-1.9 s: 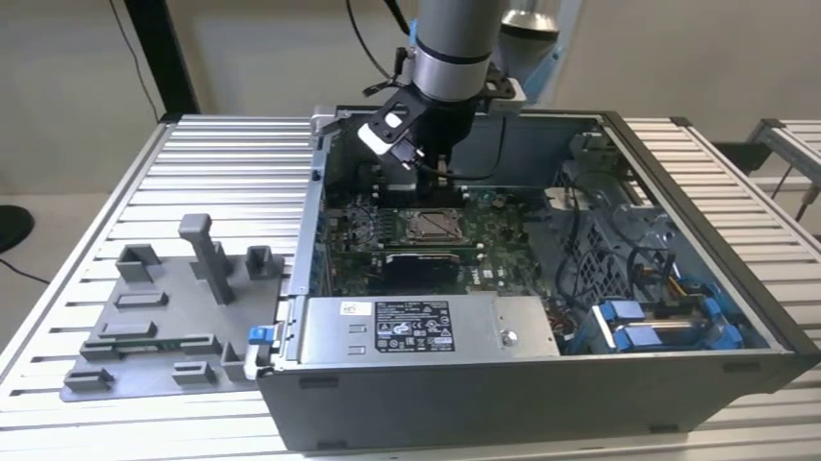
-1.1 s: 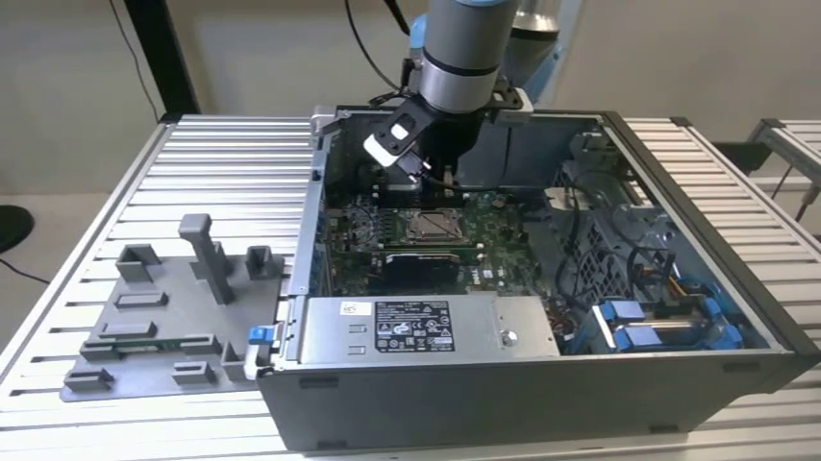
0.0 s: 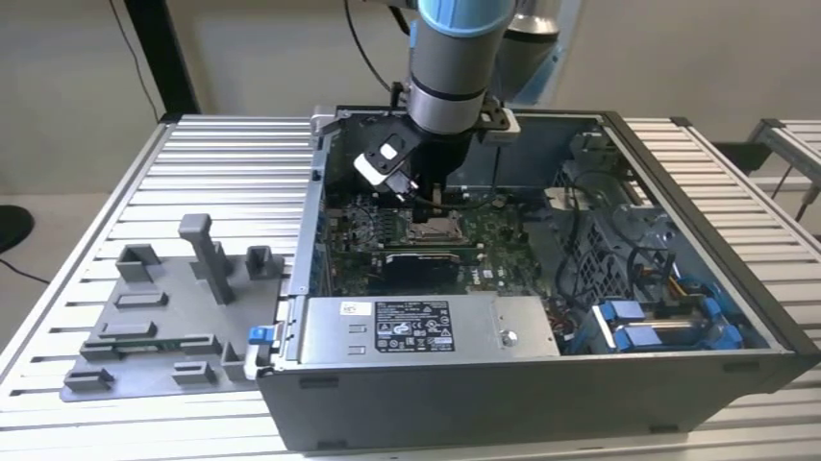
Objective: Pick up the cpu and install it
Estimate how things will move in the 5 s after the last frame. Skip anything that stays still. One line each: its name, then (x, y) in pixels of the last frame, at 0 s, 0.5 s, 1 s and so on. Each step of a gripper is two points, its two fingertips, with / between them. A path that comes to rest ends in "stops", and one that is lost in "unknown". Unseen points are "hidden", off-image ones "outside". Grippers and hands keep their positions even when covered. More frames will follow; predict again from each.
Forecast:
gripper: (420, 220)/(420, 220) (415, 225)/(415, 225) (412, 229)/(412, 229) (408, 232)/(408, 232) (405, 234)/(405, 234) (402, 235)/(402, 235) (401, 237)/(401, 237) stops

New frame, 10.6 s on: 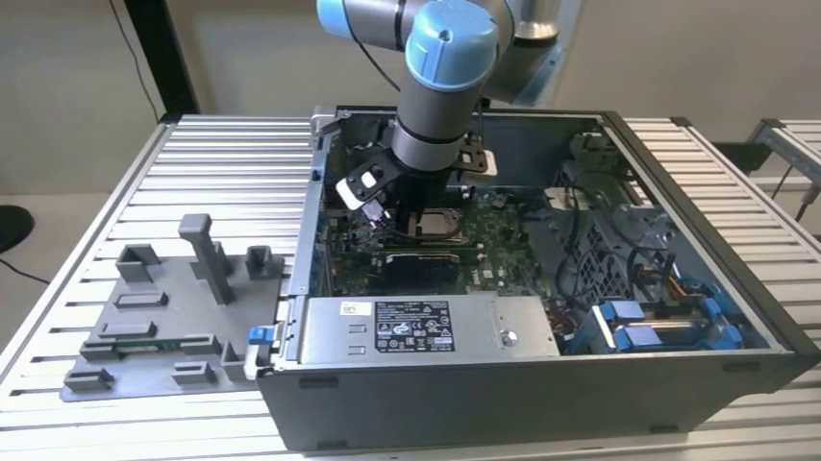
gripper: (399, 242)/(399, 242) (399, 242)/(399, 242) (398, 242)/(398, 242) (396, 243)/(396, 243) (394, 243)/(394, 243) (394, 244)/(394, 244) (394, 245)/(394, 245) (395, 245)/(395, 245) (395, 240)/(395, 240) (396, 228)/(396, 228) (396, 216)/(396, 216)

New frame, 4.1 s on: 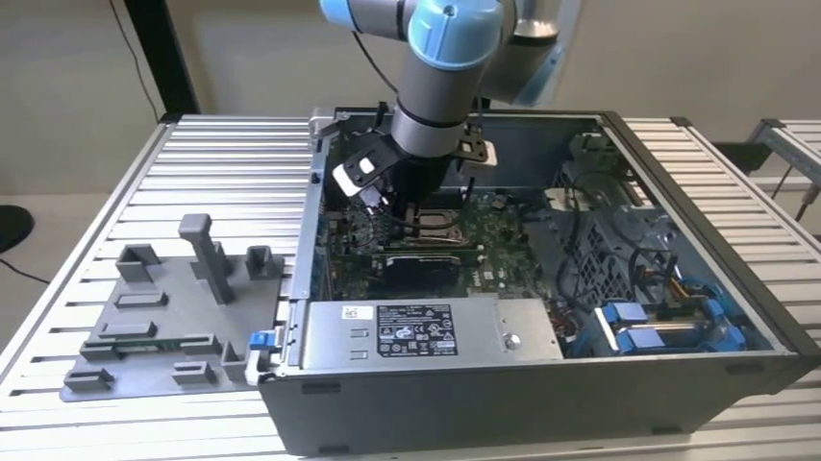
gripper: (395, 238)/(395, 238) (396, 226)/(396, 226) (396, 215)/(396, 215) (401, 212)/(401, 212) (411, 196)/(411, 196) (418, 193)/(418, 193) (434, 195)/(434, 195) (438, 201)/(438, 201) (438, 206)/(438, 206) (434, 212)/(434, 212) (426, 217)/(426, 217)

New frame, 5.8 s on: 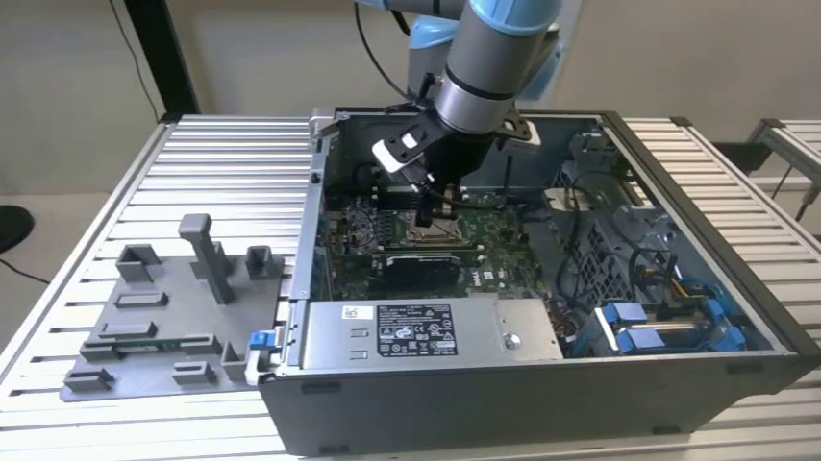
gripper: (422, 224)/(422, 224) (417, 225)/(417, 225) (422, 216)/(422, 216) (432, 217)/(432, 217) (431, 213)/(431, 213) (430, 215)/(430, 215) (424, 219)/(424, 219) (419, 223)/(419, 223) (412, 228)/(412, 228) (409, 231)/(409, 231) (405, 233)/(405, 233)

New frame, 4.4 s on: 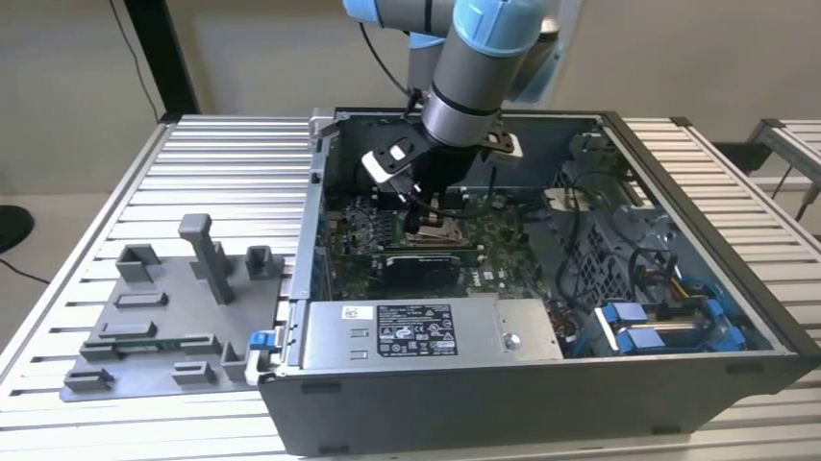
gripper: (409, 231)/(409, 231) (406, 233)/(406, 233) (403, 235)/(403, 235) (401, 235)/(401, 235) (400, 237)/(400, 237) stops

